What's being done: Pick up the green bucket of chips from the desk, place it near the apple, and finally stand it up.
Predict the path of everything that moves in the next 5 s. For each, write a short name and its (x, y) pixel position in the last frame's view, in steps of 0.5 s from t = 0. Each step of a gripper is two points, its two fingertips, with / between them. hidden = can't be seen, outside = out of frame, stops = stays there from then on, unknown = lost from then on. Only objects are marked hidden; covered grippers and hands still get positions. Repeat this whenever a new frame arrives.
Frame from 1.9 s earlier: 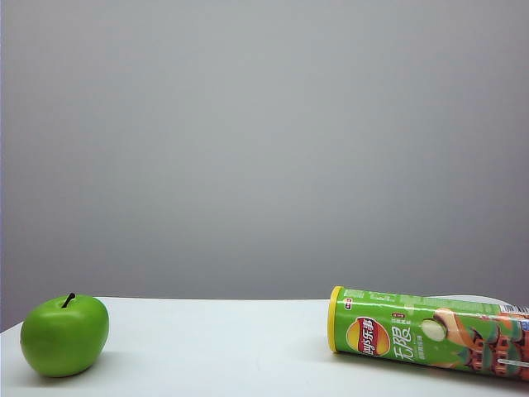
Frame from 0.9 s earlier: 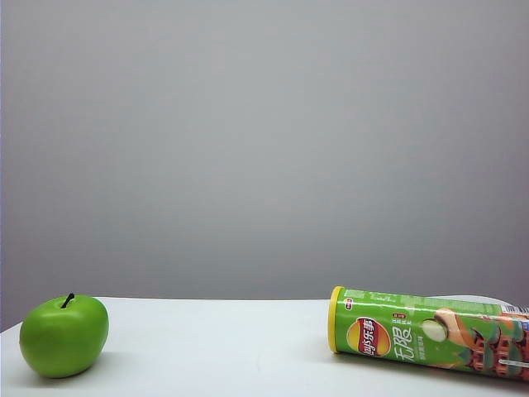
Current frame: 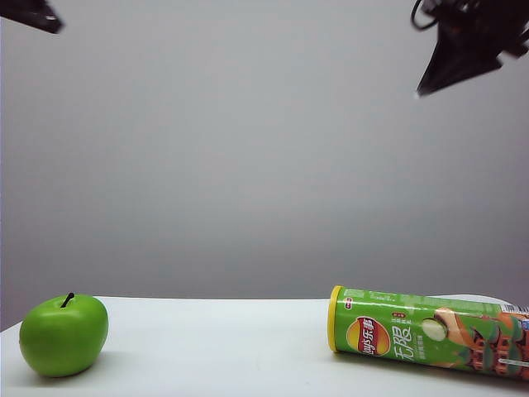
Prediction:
green Lay's chips can: (438, 334) (438, 334) (438, 334) (438, 334) (437, 331) (434, 328) (377, 286) (296, 181) (211, 184) (195, 174) (194, 188)
left gripper: (60, 28)/(79, 0) (122, 35)/(143, 5) (135, 57)/(156, 24) (138, 63)/(159, 29) (138, 63)/(159, 29) (138, 63)/(159, 29) (137, 64)/(158, 32) (100, 48)/(135, 22) (68, 33)/(105, 7) (62, 31)/(99, 6) (65, 33)/(101, 5)
right gripper: (417, 95)/(433, 88) (353, 227)/(377, 225) (358, 247)/(378, 248) (365, 314)/(381, 305) (362, 350)/(377, 334) (355, 348)/(371, 333) (300, 279)/(322, 268) (236, 143)/(259, 144) (153, 138)/(180, 140) (148, 127)/(175, 132) (154, 130)/(183, 137)

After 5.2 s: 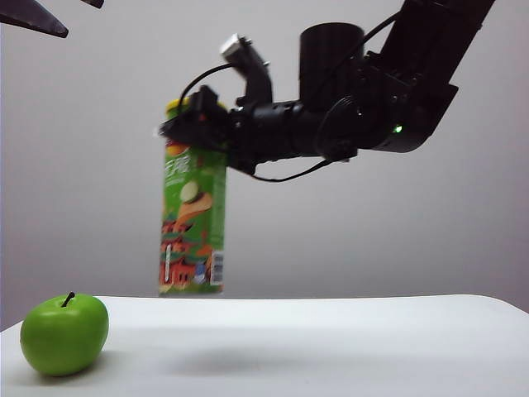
green Lay's chips can: (194, 197) (184, 238) (179, 261) (163, 265) (170, 263) (183, 262) (187, 268) (183, 269) (185, 267) (195, 264) (195, 264)
left gripper: (66, 34)/(102, 4) (59, 82)/(92, 50) (50, 59)/(81, 26) (49, 57)/(80, 24) (49, 57)/(80, 24) (49, 58)/(80, 25) (49, 58)/(81, 24) (51, 58)/(81, 21) (50, 60)/(80, 22) (51, 61)/(80, 22) (48, 65)/(76, 26)
right gripper: (157, 132)/(187, 141) (141, 171)/(176, 180) (141, 193)/(177, 200) (130, 194)/(167, 203) (135, 212)/(174, 220) (139, 240)/(184, 246) (134, 237)/(187, 246) (145, 243)/(198, 250) (170, 261)/(225, 268) (201, 244)/(255, 257) (229, 193)/(283, 213)

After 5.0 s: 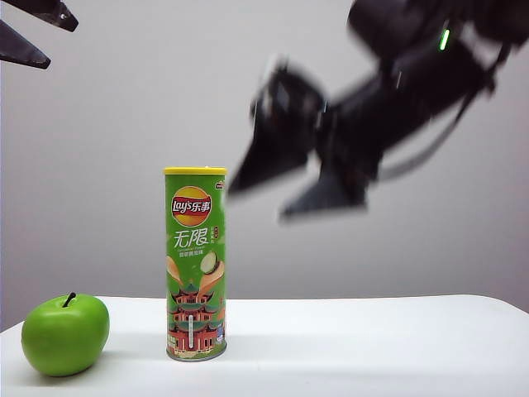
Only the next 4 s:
right gripper: (226, 195)/(280, 216) (330, 110)/(391, 108) (466, 71)/(496, 61) outside outside outside outside outside outside

